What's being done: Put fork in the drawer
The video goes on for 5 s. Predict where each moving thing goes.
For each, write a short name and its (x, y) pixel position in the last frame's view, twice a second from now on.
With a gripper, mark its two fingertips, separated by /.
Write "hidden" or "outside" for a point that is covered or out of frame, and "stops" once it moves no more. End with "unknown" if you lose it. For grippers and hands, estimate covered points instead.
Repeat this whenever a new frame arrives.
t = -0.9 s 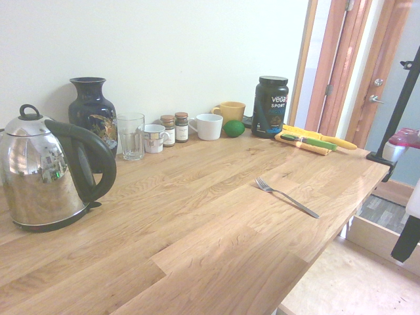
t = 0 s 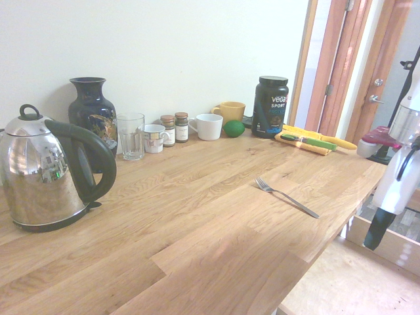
silver fork: (286, 197) (286, 197) (286, 197) (286, 197) (286, 197) (286, 197) (286, 197) (286, 197) (285, 196) (280, 194) (275, 187)
robot gripper: (369, 249)/(373, 235) (342, 231)/(352, 218) (314, 214)/(330, 202) (287, 196)/(308, 185) (277, 199)/(299, 187) (271, 201)/(292, 189) (271, 200)/(289, 190) (276, 198)/(286, 192) (278, 196)/(283, 194) (274, 194)/(277, 192) (268, 187)/(272, 185)

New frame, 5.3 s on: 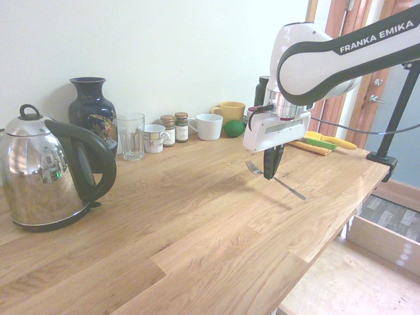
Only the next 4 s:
silver fork: (275, 179) (291, 168) (329, 208) (367, 249) (378, 276) (370, 294) (362, 301) (354, 307) (349, 310)
robot gripper: (267, 180)/(271, 178) (282, 169)/(286, 167) (322, 210)/(326, 207) (361, 252)/(365, 248) (375, 281)/(378, 277) (371, 302)/(374, 297) (364, 309)/(367, 304) (356, 313)/(359, 308) (351, 314)/(354, 310)

